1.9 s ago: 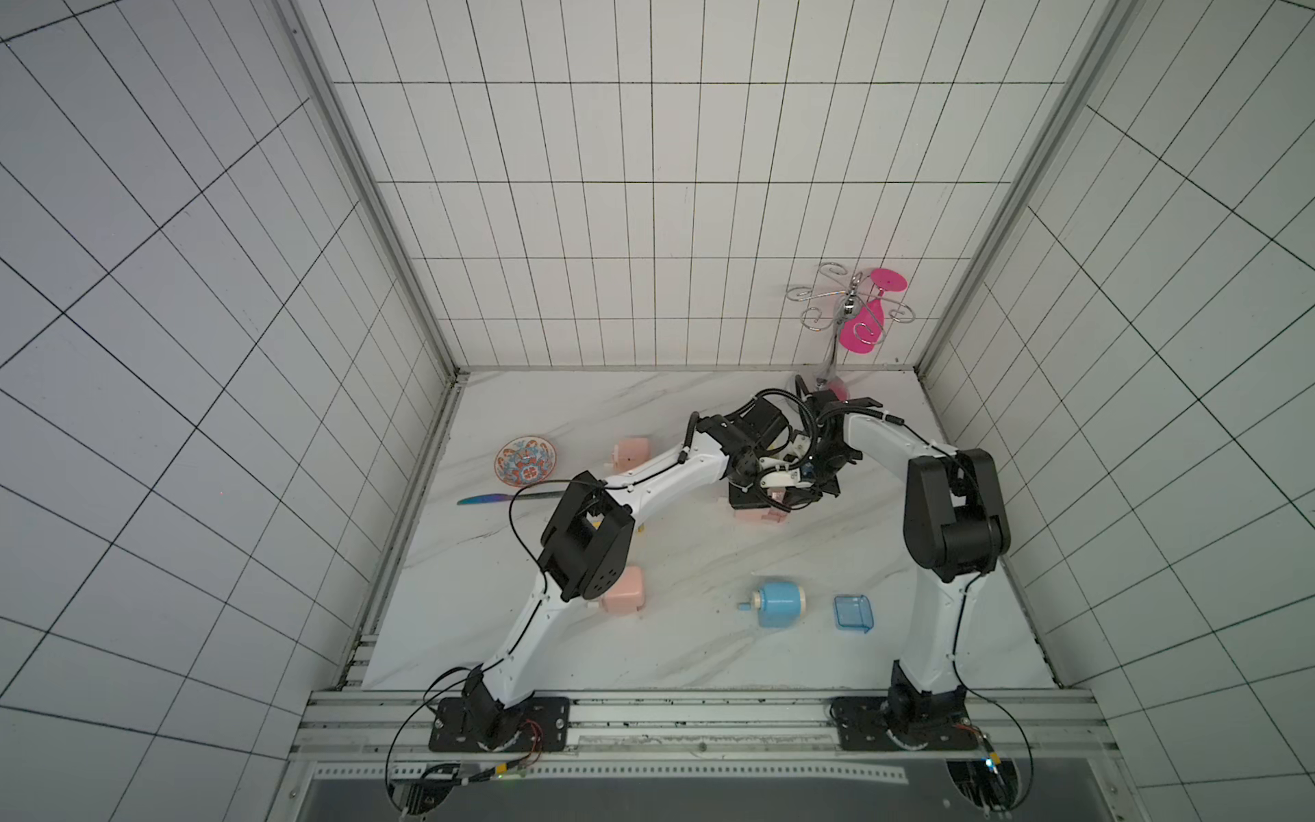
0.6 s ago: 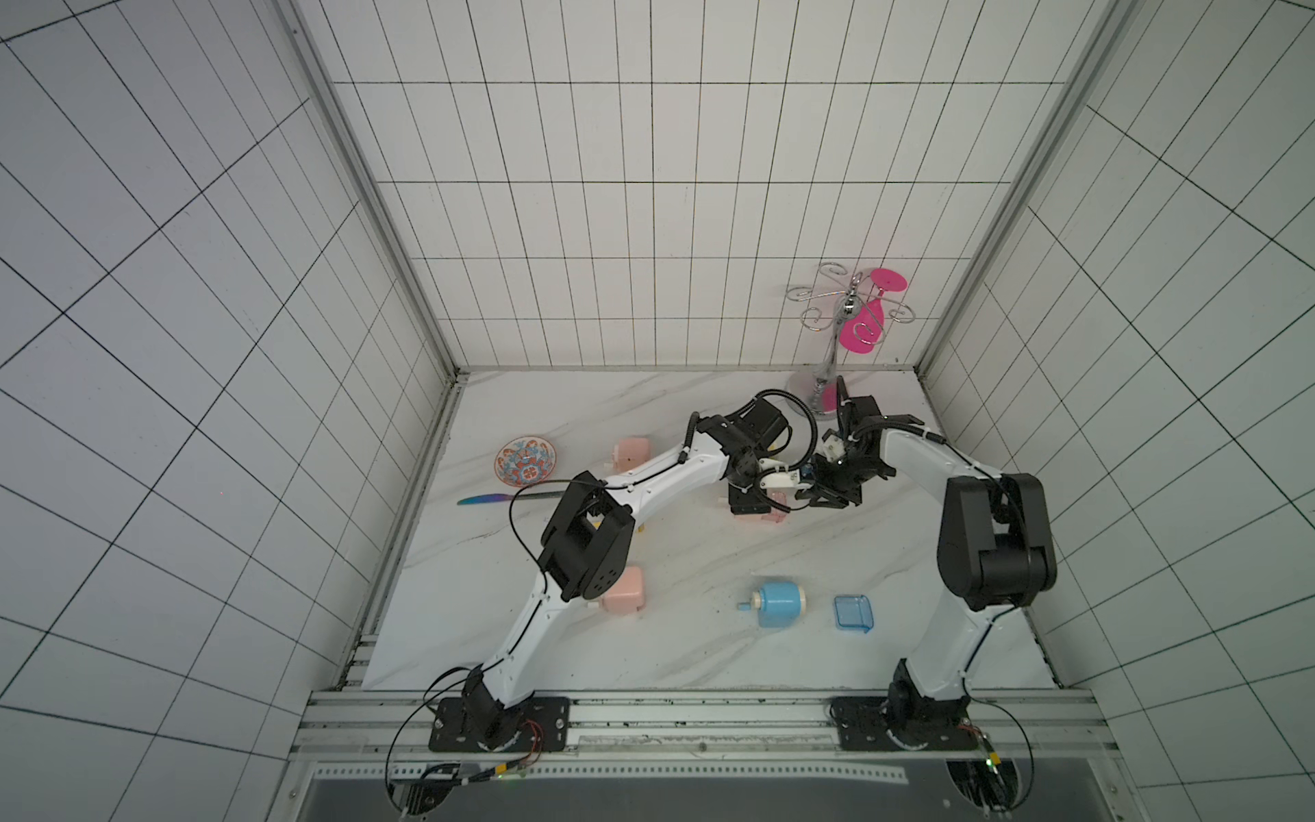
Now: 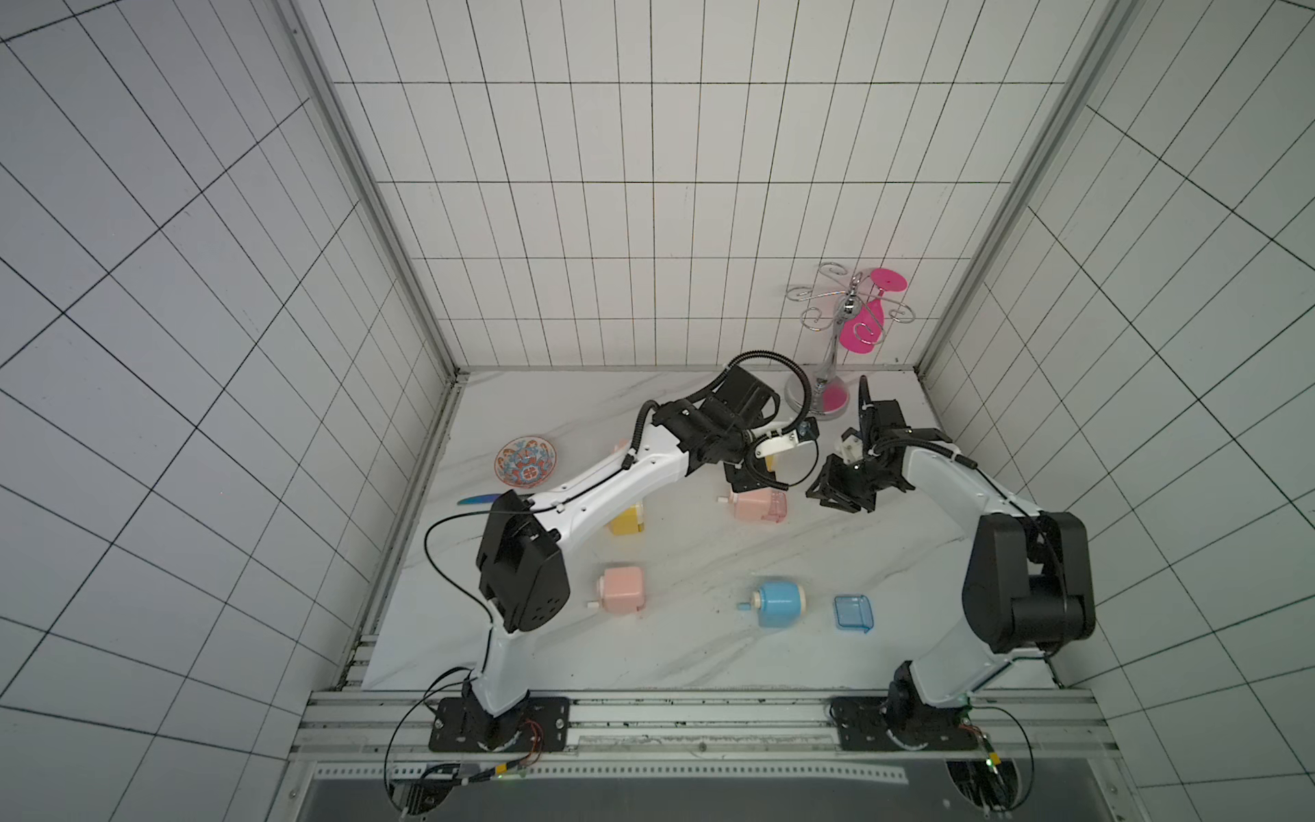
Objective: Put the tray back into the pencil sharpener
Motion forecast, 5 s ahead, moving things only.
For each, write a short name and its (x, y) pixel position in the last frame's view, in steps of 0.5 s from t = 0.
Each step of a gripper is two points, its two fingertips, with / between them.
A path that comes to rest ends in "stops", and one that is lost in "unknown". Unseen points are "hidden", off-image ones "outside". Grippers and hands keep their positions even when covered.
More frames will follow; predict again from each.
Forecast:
right gripper: (810, 499)/(805, 491) (808, 503)/(804, 494) (805, 508)/(801, 500) (800, 508)/(797, 501) (793, 508)/(790, 500) (790, 507)/(788, 498) (788, 505)/(786, 497) (782, 502)/(780, 495) stops

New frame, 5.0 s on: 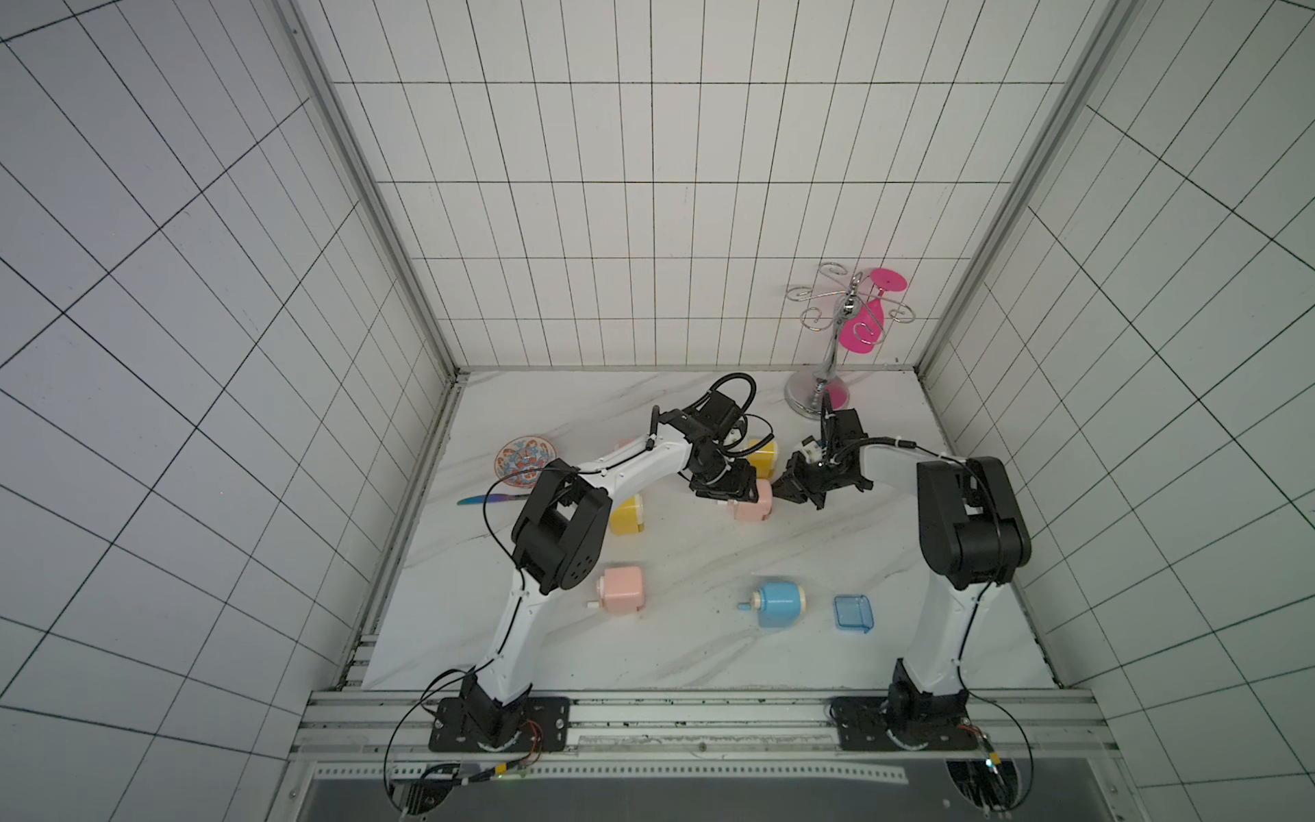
left gripper: (748, 501)/(758, 491) (748, 503)/(758, 491) (746, 501)/(758, 491) (732, 474)/(747, 458) (709, 522)/(734, 491) (715, 607)/(741, 576) (739, 619)/(753, 580) (759, 630)/(763, 585) (765, 639)/(769, 592) (773, 639)/(776, 592) (780, 629)/(780, 585)
right gripper: (775, 495)/(773, 489) (775, 497)/(773, 491) (789, 485)/(787, 479) (812, 483)/(810, 475) (844, 514)/(841, 506) (859, 547)/(855, 539) (868, 550)/(865, 542) (877, 553)/(875, 545) (884, 553)/(882, 545) stops

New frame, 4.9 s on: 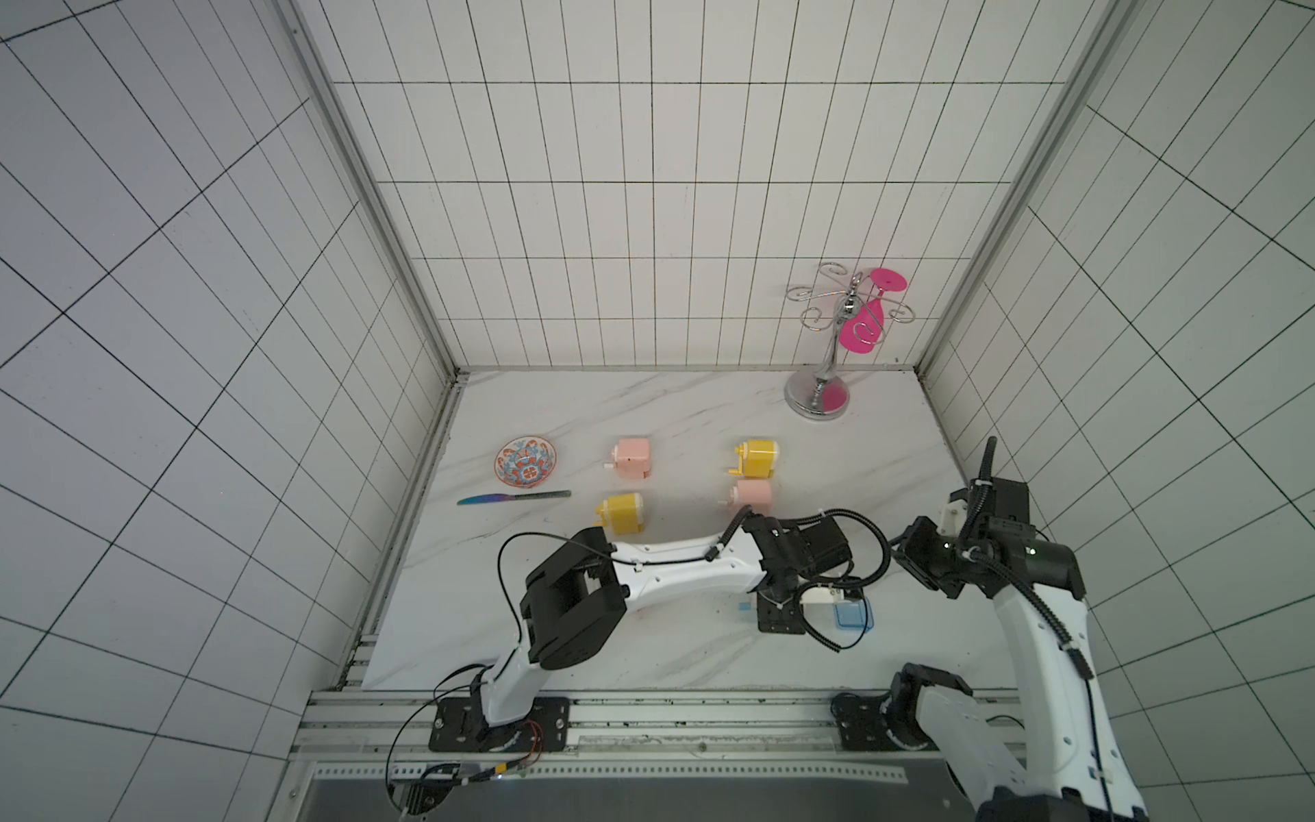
blue pencil sharpener: (777, 602) (777, 602) (775, 602) (752, 577) (742, 563) stops
left gripper: (781, 631)/(781, 586) (775, 623)/(775, 584) (773, 619)/(773, 584) (750, 592)/(750, 559) (742, 577)/(742, 545) stops
right gripper: (892, 553)/(890, 545) (888, 551)/(886, 543) (884, 551)/(881, 543) (879, 561)/(877, 553) (884, 590)/(879, 580) (881, 614)/(873, 598) (877, 616)/(867, 600) (871, 616)/(861, 600) (871, 619)/(861, 602) (862, 628)/(850, 614) (856, 627)/(842, 616)

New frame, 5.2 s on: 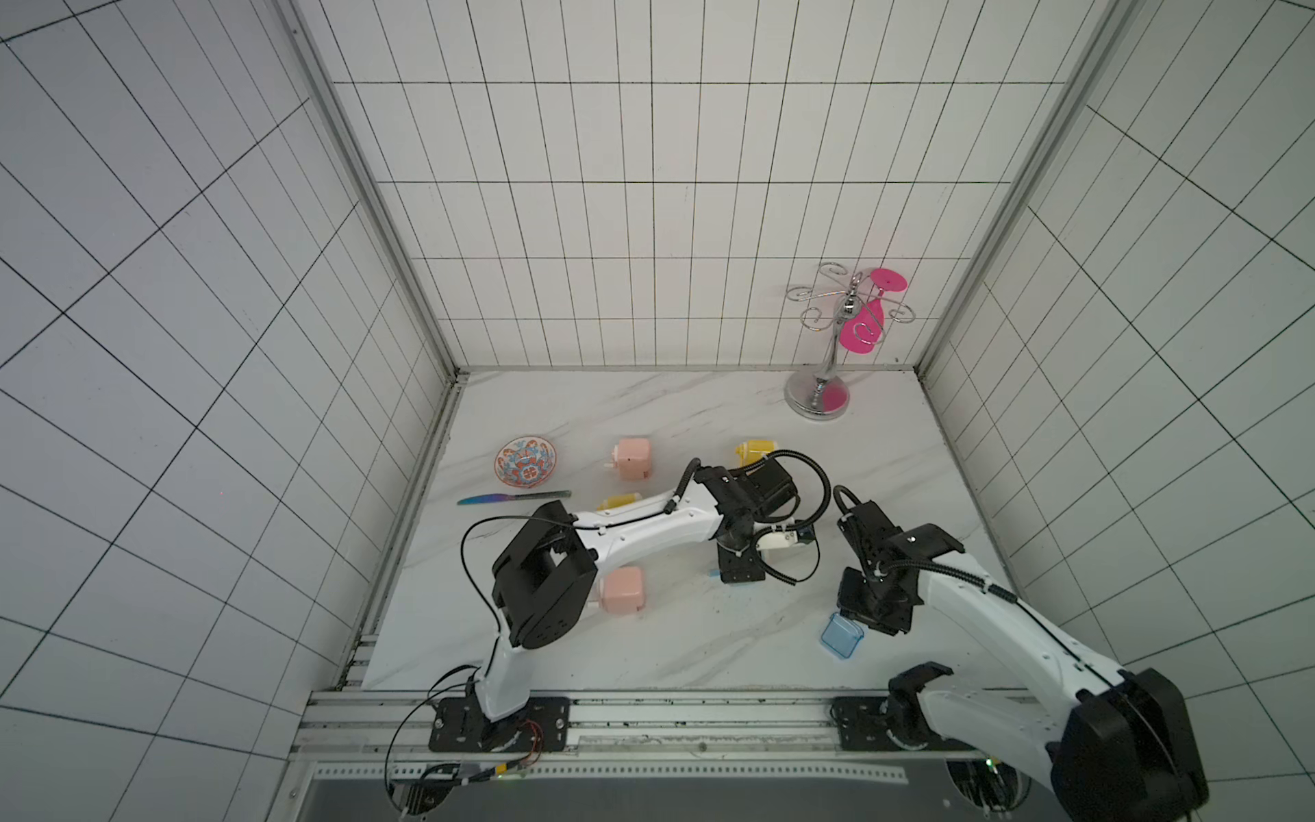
translucent blue tray: (840, 635) (840, 635) (840, 635) (840, 634) (834, 625) (825, 608) (820, 598) (819, 596) (816, 590) (815, 583) (820, 579)
left gripper: (740, 582)/(740, 543) (735, 582)/(735, 539) (731, 577)/(731, 535) (721, 568)/(721, 527) (709, 562)/(709, 520) (707, 561)/(707, 520) (707, 561)/(707, 520) (708, 561)/(708, 520) (710, 562)/(710, 521) (715, 567)/(715, 525) (727, 591)/(729, 546)
right gripper: (855, 625)/(840, 614) (852, 616)/(834, 606) (850, 621)/(831, 612) (846, 625)/(828, 616) (838, 622)/(823, 613) (830, 606)/(816, 596) (827, 593)/(811, 583) (828, 591)/(811, 584) (827, 589)/(812, 583) (827, 585)/(812, 579) (830, 581)/(818, 573)

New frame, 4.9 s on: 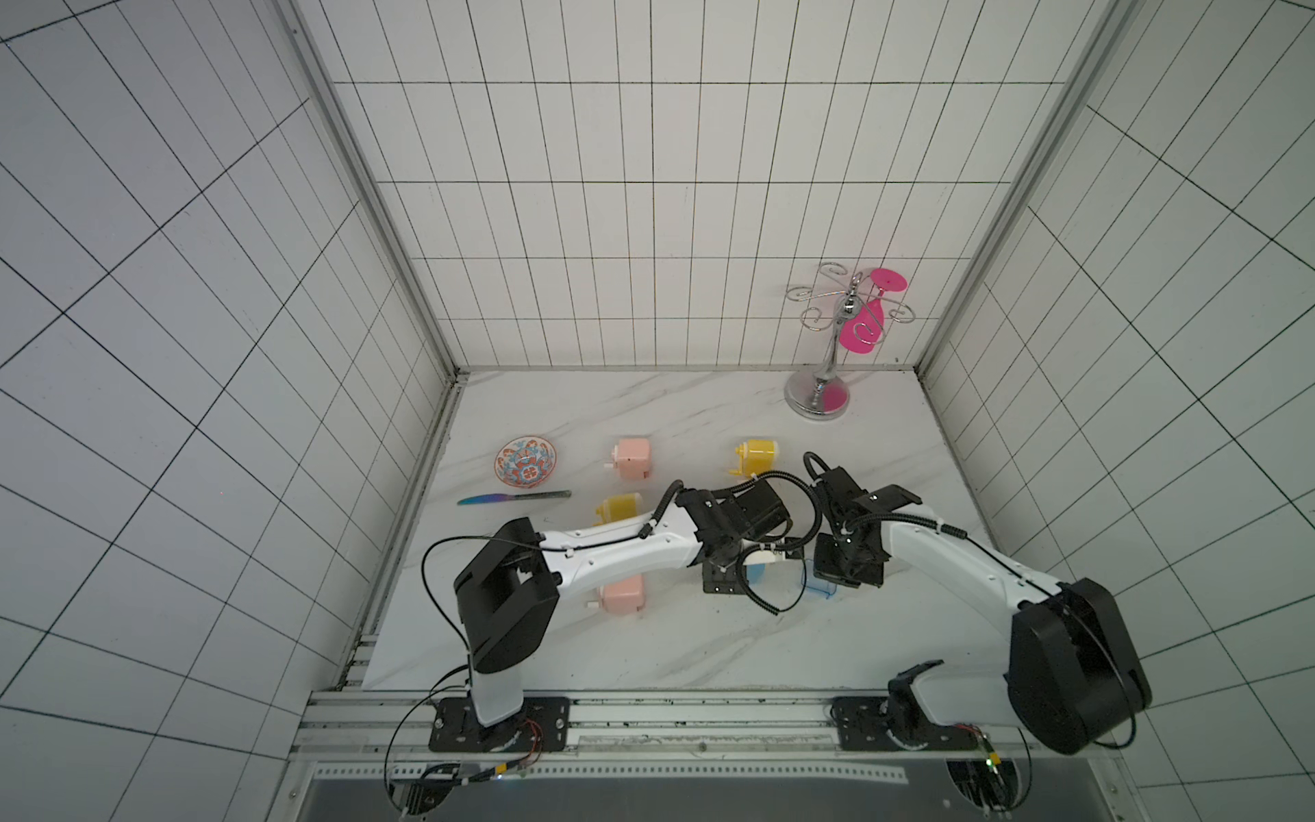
translucent blue tray: (820, 580) (820, 575) (815, 574) (804, 575) (790, 577) (780, 574) (774, 573) stops
right gripper: (830, 582)/(818, 573) (830, 577)/(820, 569) (826, 576)/(817, 568) (817, 578)/(809, 569) (804, 579)/(797, 569) (794, 574)/(788, 566) (788, 572)/(782, 563) (783, 569)/(777, 561) stops

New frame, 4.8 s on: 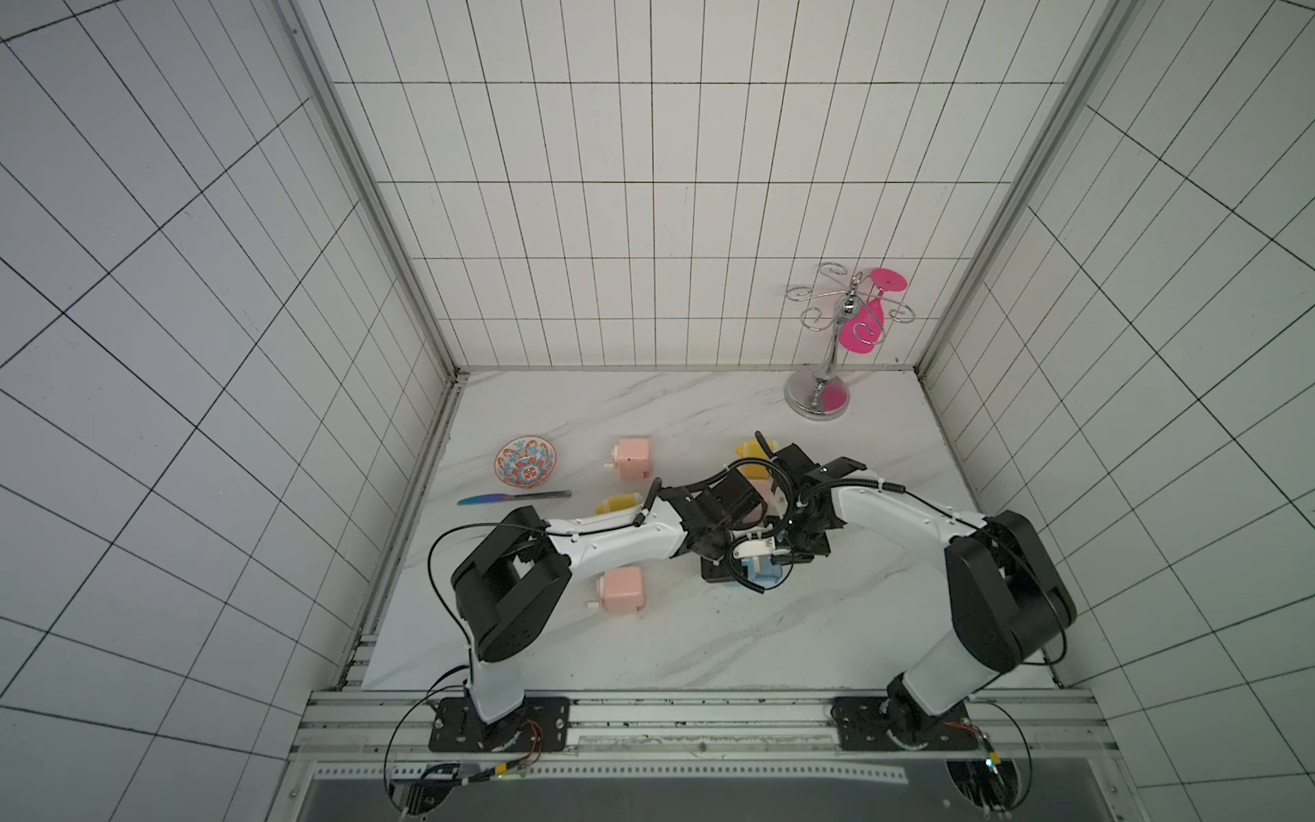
left gripper: (723, 582)/(723, 547) (725, 580)/(725, 545) (726, 578)/(726, 543) (729, 577)/(729, 543) (736, 574)/(736, 539) (740, 577)/(740, 542) (744, 575)/(744, 541) stops

